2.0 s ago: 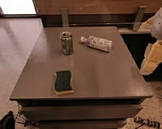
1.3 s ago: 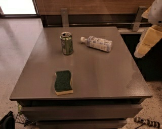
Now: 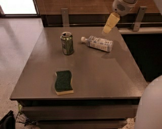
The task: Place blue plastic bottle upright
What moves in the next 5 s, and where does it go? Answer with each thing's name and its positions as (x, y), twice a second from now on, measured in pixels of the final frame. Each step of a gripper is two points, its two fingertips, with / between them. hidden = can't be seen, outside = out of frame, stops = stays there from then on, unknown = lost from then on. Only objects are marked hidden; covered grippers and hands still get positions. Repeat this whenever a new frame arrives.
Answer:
clear plastic bottle with blue label: (98, 44) (98, 44) (98, 44) (98, 44) (98, 44) (98, 44) (98, 44) (98, 44) (98, 43) (99, 42) (101, 39)
robot gripper with yellow fingers: (104, 34)/(111, 17) (95, 39)/(101, 23) (94, 40)/(100, 24) (91, 44)/(98, 27) (90, 46)/(97, 30) (90, 48)/(97, 33) (92, 50)/(98, 35) (93, 51)/(98, 38) (93, 50)/(97, 40) (94, 48)/(98, 39) (96, 46)/(100, 37)

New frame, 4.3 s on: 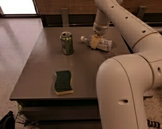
clear plastic bottle with blue label: (98, 43) (100, 40) (103, 37) (105, 34) (108, 27) (109, 22) (107, 22) (103, 23) (100, 25) (99, 28) (100, 33)
robot gripper with yellow fingers: (93, 49)/(97, 40) (95, 46)/(99, 38) (98, 44)/(101, 35) (100, 40)/(103, 32) (102, 33)/(105, 25) (103, 27)/(105, 20) (100, 26)/(103, 19) (97, 27)/(100, 20) (94, 30)/(98, 23) (93, 32)/(97, 26) (95, 36)/(98, 29)

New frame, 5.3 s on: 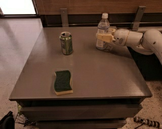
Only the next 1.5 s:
robot gripper with yellow fingers: (96, 36)/(100, 30) (96, 36)/(100, 30) (96, 39)/(100, 29) (95, 42)/(100, 27)

